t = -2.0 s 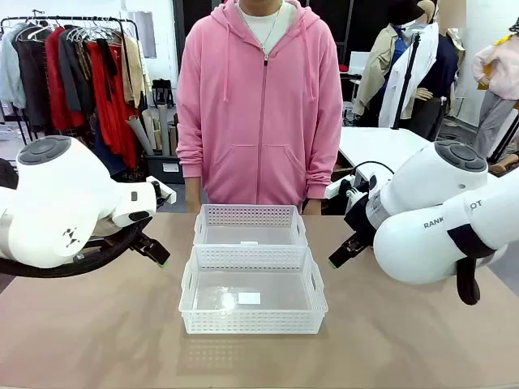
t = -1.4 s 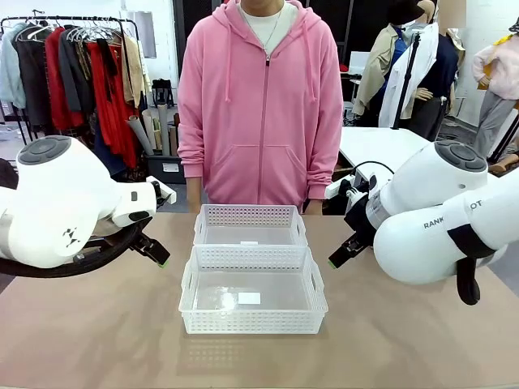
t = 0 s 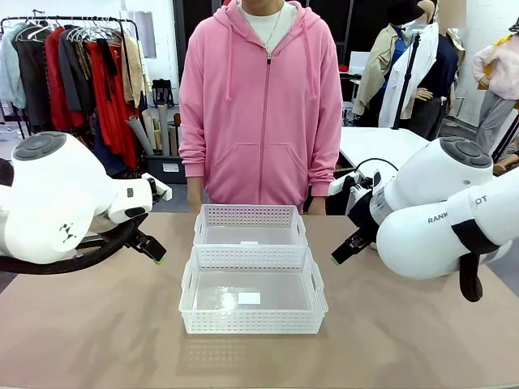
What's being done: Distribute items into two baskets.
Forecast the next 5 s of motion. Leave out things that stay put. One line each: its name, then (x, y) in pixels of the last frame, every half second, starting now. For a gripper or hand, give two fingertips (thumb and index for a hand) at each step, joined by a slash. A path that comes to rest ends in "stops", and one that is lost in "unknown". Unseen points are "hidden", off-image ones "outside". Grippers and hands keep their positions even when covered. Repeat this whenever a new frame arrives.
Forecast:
hand on the left: (200, 220)/(195, 229) (200, 219)/(195, 229) (200, 218)/(196, 228) (206, 216)/(201, 226) (212, 215)/(207, 225) (210, 214)/(205, 224) (200, 217)/(196, 227) (196, 219)/(191, 230) (194, 220)/(188, 231) (196, 220)/(191, 230) (197, 220)/(192, 231)
hand on the right: (309, 228)/(315, 237) (308, 228)/(314, 237) (308, 226)/(314, 236) (328, 200)/(336, 209) (350, 181)/(369, 189) (356, 192)/(388, 204) (350, 188)/(382, 202) stops
robot's left gripper: (159, 260)/(132, 244) (136, 230)/(110, 218) (67, 203)/(47, 197) (35, 172)/(17, 174) (36, 164)/(19, 168) stops
robot's right gripper: (360, 243)/(335, 259) (382, 221)/(358, 232) (438, 194)/(417, 194) (470, 196)/(452, 189) (483, 200)/(467, 192) (488, 201)/(471, 193) (489, 201)/(472, 193) (489, 201)/(471, 193) (468, 204)/(449, 199) (447, 200)/(429, 207) (441, 205)/(432, 219)

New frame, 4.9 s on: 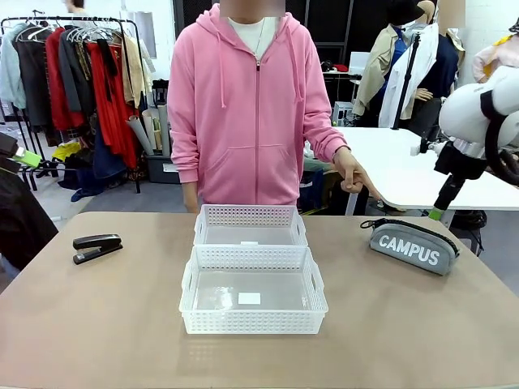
gray CAMPUS pencil case: (414, 246) (414, 246) (414, 246) (414, 246) (414, 246) (414, 246) (414, 246) (414, 246) (413, 246) (413, 245) (412, 229)
hand on the right: (348, 188)/(379, 199) (348, 188)/(379, 199) (348, 190)/(379, 202) (348, 191)/(379, 203) (348, 192)/(379, 204) (349, 192)/(379, 205) (349, 192)/(379, 205) (341, 197)/(368, 210) (319, 213)/(334, 224) (302, 227)/(307, 236) (302, 229)/(307, 239)
robot's right gripper: (442, 204)/(432, 218) (435, 206)/(428, 221) (424, 218)/(419, 233) (422, 224)/(417, 239) (421, 230)/(417, 244) (421, 238)/(417, 253) (420, 241)/(416, 253) (418, 246)/(416, 251) (417, 249)/(416, 250) (417, 249)/(416, 250) (417, 231)/(417, 233)

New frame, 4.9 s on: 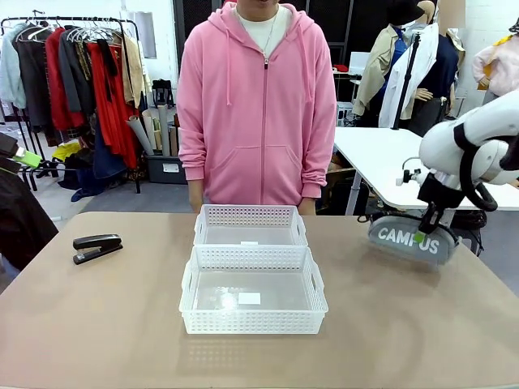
gray CAMPUS pencil case: (412, 237) (410, 197) (426, 168) (428, 168) (430, 168) (431, 169) (431, 169) (429, 170) (423, 172) (399, 176) (372, 184)
hand on the left: (201, 220)/(197, 231) (205, 222)/(201, 232) (204, 223)/(200, 233) (222, 208)/(218, 218) (239, 194)/(235, 203) (256, 174)/(260, 177) (264, 176)/(262, 181) (264, 187)/(254, 198) (262, 187)/(255, 197) (262, 189)/(256, 200) (263, 192)/(255, 203)
robot's right gripper: (416, 239)/(416, 240) (414, 201)/(414, 202) (430, 171)/(430, 172) (437, 171)/(437, 172) (436, 171)/(436, 172) (436, 171)/(436, 172) (436, 171)/(436, 172) (436, 171)/(436, 172) (431, 174)/(431, 176) (405, 177)/(405, 178) (377, 186)/(377, 187)

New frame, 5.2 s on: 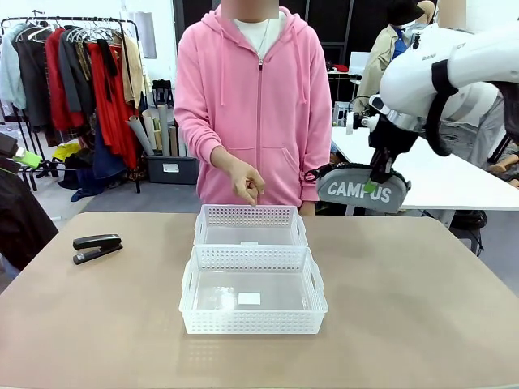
gray CAMPUS pencil case: (362, 187) (349, 190) (336, 196) (323, 202) (350, 199) (377, 197) (405, 194) stops
hand on the left: (263, 193)/(255, 205) (264, 193)/(255, 204) (285, 130)/(270, 117) (307, 68)/(285, 29) (306, 76)/(284, 38) (304, 83)/(283, 48) (302, 91)/(282, 57) (305, 95)/(287, 62) (297, 121)/(279, 102) (281, 162)/(264, 164) (264, 202)/(248, 227)
robot's right gripper: (367, 189)/(367, 190) (355, 191)/(355, 192) (341, 197)/(341, 198) (328, 203)/(328, 205) (366, 197)/(367, 198) (417, 192)/(418, 193) (410, 195)/(411, 196) stops

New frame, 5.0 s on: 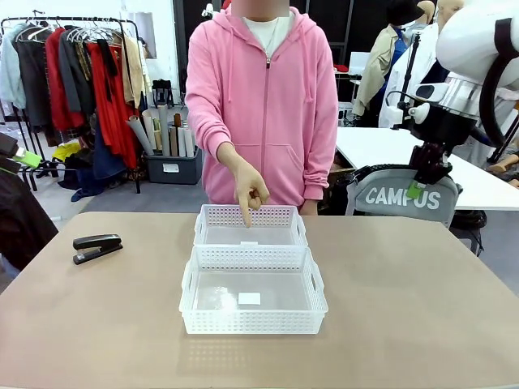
gray CAMPUS pencil case: (404, 194) (391, 209) (379, 223) (363, 236) (332, 242) (305, 248) (286, 256) (267, 264) (259, 275) (254, 284) (252, 287)
hand on the left: (264, 202)/(248, 227) (262, 202)/(247, 227) (260, 203)/(246, 228) (259, 204)/(245, 229) (261, 206)/(244, 229) (255, 208)/(239, 229) (239, 213)/(228, 228) (222, 217)/(216, 228) (221, 218)/(217, 228) (222, 219)/(217, 229) (213, 220)/(208, 230)
hand on the right: (302, 229)/(307, 239) (301, 228)/(306, 238) (299, 228)/(305, 237) (299, 227)/(305, 237) (303, 230)/(308, 240) (306, 231)/(312, 241) (310, 230)/(315, 240) (313, 230)/(319, 239) (317, 229)/(323, 239) (320, 229)/(326, 239) outside
robot's right gripper: (409, 195)/(410, 197) (393, 210)/(394, 211) (382, 227)/(383, 228) (371, 238)/(371, 239) (338, 248)/(338, 249) (309, 247)/(309, 248) (287, 250)/(287, 251) (273, 264)/(274, 265) (265, 278)/(265, 279) (263, 286)/(263, 288) (261, 283)/(262, 289)

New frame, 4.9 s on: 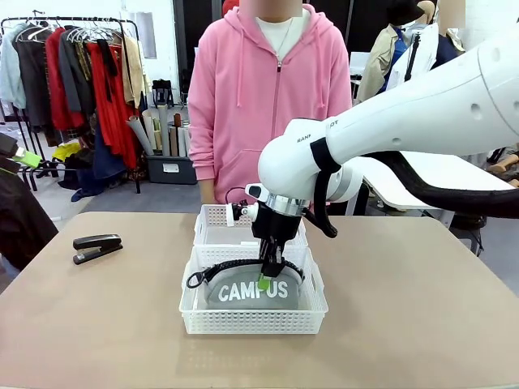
hand on the left: (214, 220)/(209, 229) (208, 221)/(203, 231) (209, 221)/(204, 231) (212, 220)/(208, 230) (215, 220)/(210, 229) (215, 220)/(210, 229) (215, 220)/(210, 230) (214, 220)/(209, 230) (213, 219)/(208, 229) (189, 187)/(180, 195) (155, 178)/(136, 190)
robot's right gripper: (261, 285)/(262, 288) (262, 271)/(264, 286) (274, 248)/(279, 269) (279, 249)/(283, 271) (279, 250)/(283, 272) (279, 249)/(283, 272) (323, 216)/(320, 232) (406, 192)/(398, 195) (456, 179)/(447, 173) (461, 183)/(453, 176) (462, 183)/(454, 176)

